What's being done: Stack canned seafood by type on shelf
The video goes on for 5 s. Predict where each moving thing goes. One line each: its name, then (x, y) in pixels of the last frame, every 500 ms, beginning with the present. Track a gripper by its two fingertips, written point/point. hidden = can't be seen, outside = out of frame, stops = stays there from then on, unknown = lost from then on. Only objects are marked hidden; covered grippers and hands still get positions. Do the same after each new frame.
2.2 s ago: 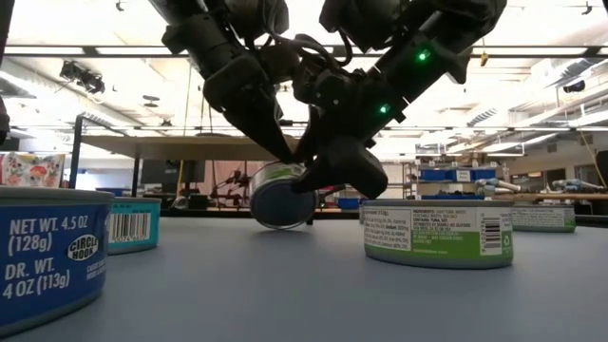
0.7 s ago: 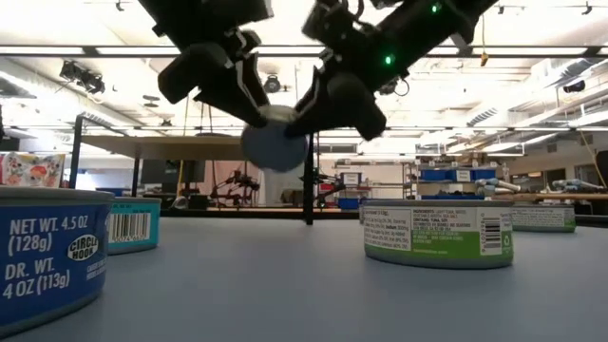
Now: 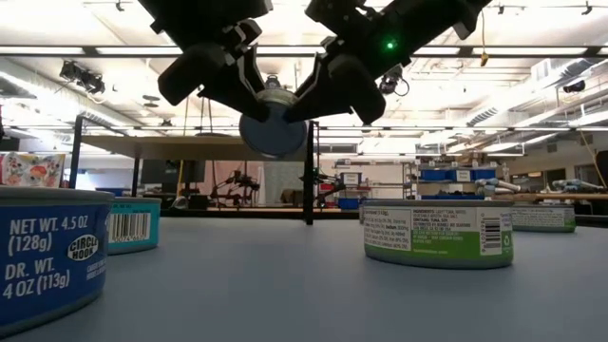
green-label tuna can: (274, 124) (232, 91) (191, 70) (159, 98) (162, 123) (165, 136) stops
robot's left gripper: (272, 109)/(267, 119) (251, 74)/(248, 85) (190, 64)/(189, 74) (154, 88)/(154, 97) (165, 113)/(166, 122) (168, 124)/(168, 133) (163, 124)/(163, 136) (160, 124)/(161, 136) (177, 115)/(178, 119) (220, 118)/(220, 118) (240, 106)/(240, 106)
robot's right gripper: (286, 117)/(287, 109) (289, 88)/(291, 77) (293, 88)/(294, 81) (295, 90)/(295, 88) (295, 90)/(295, 88) (296, 92)/(296, 90) (296, 93)/(296, 91) (296, 93)/(296, 91) (288, 91)/(288, 90) (274, 98)/(274, 98) (313, 135)/(313, 135)

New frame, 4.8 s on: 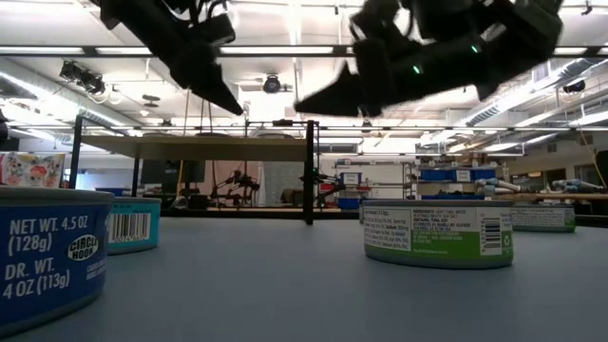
teal-label seafood can: hidden hidden hidden hidden hidden hidden hidden (376, 202) (359, 193) (343, 188) (348, 195)
robot's left gripper: (242, 112)/(242, 112) (244, 87)/(244, 87) (254, 79)/(254, 79) (255, 118)/(255, 118) stops
robot's right gripper: (297, 110)/(297, 110) (314, 136)/(315, 136) (316, 139)/(316, 139) (334, 166)/(333, 166) (415, 178)/(411, 176) (420, 202)/(413, 194) (425, 221)/(419, 213) (410, 201)/(410, 201) (350, 146)/(350, 146) (352, 150)/(352, 150) (352, 158)/(352, 158)

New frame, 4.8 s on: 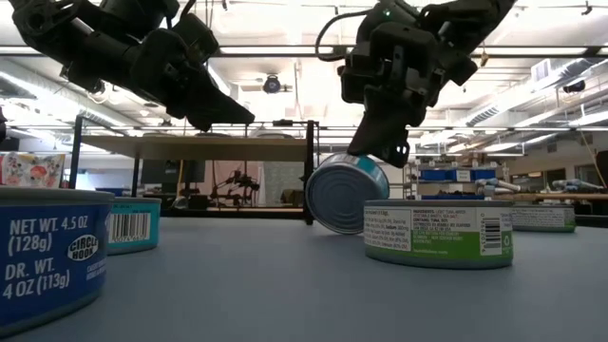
teal-label seafood can: (347, 194) (351, 196) (372, 215) (372, 215) (372, 215) (366, 211) (351, 203) (338, 193) (330, 181) (330, 186) (329, 190)
robot's left gripper: (252, 118)/(252, 118) (252, 118)/(252, 118) (252, 118)/(252, 118) (252, 119)/(252, 119) (252, 119)/(252, 118) (252, 118)/(251, 118) (250, 119)/(250, 119) (258, 132)/(258, 132) (292, 170)/(292, 170) (301, 183)/(301, 183) (294, 179)/(294, 179)
robot's right gripper: (351, 152)/(351, 152) (354, 164)/(354, 165) (363, 174)/(362, 180) (382, 193)/(373, 187) (396, 212)/(387, 204) (391, 212)/(389, 210) (366, 190)/(366, 190) (339, 134)/(339, 134) (336, 143)/(336, 143) (327, 154)/(327, 154) (326, 147)/(325, 162)

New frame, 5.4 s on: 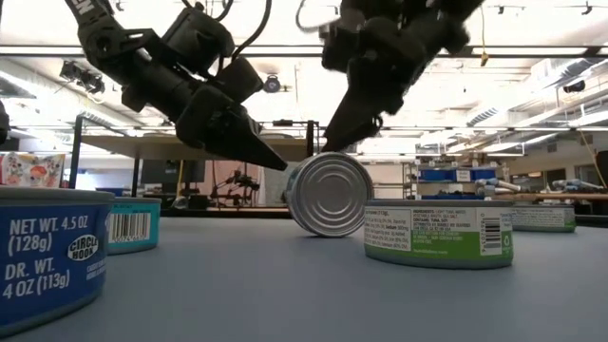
teal-label seafood can: (329, 194) (329, 194) (325, 190) (308, 172) (260, 59) (271, 91) (260, 105) (273, 93) (258, 91) (266, 111) (272, 119)
robot's left gripper: (284, 166)/(284, 166) (282, 170)/(282, 170) (275, 175)/(275, 175) (248, 147)/(248, 147) (226, 142)/(226, 142) stops
robot's right gripper: (329, 134)/(326, 151) (344, 160)/(330, 159) (341, 176)/(328, 177) (316, 149)/(310, 150) (266, 54)/(267, 44) (273, 93)/(273, 81) (264, 104)/(263, 92) (273, 91)/(275, 81) (258, 92)/(260, 82) (266, 112)/(267, 103) (270, 117)/(271, 108)

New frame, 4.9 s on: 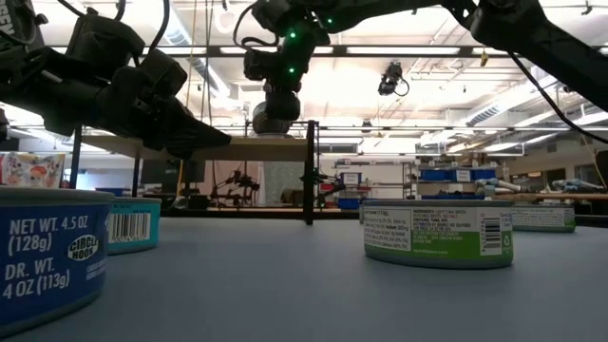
robot's left gripper: (228, 139)/(228, 139) (228, 139)/(228, 139) (228, 139)/(228, 139) (228, 139)/(227, 139) (226, 141)/(226, 141) (226, 142)/(225, 142) (227, 142)/(226, 142) (227, 144)/(226, 144) (226, 145)/(226, 144) (226, 143)/(226, 143) (207, 142)/(207, 142)
robot's right gripper: (270, 117)/(271, 108) (274, 120)/(274, 112) (270, 124)/(272, 108) (271, 129)/(272, 115) (271, 130)/(273, 116) (270, 130)/(272, 118) (259, 104)/(260, 102) (215, 79)/(215, 79) (198, 77)/(198, 77) (265, 61)/(265, 61) (318, 71)/(318, 71)

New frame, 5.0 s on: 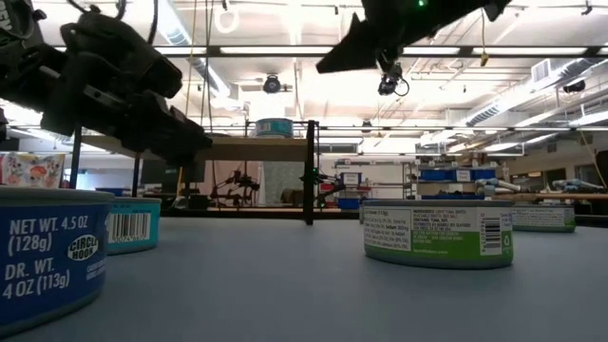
robot's left gripper: (207, 142)/(207, 142) (164, 155)/(163, 155) outside outside outside outside outside outside outside outside outside
robot's right gripper: (318, 71)/(318, 71) (326, 80)/(326, 80) (329, 73)/(329, 73) (329, 71)/(329, 71) (328, 71)/(328, 71) (328, 71)/(328, 71) (328, 71)/(328, 71) (328, 71)/(328, 71) (330, 74)/(330, 74) stops

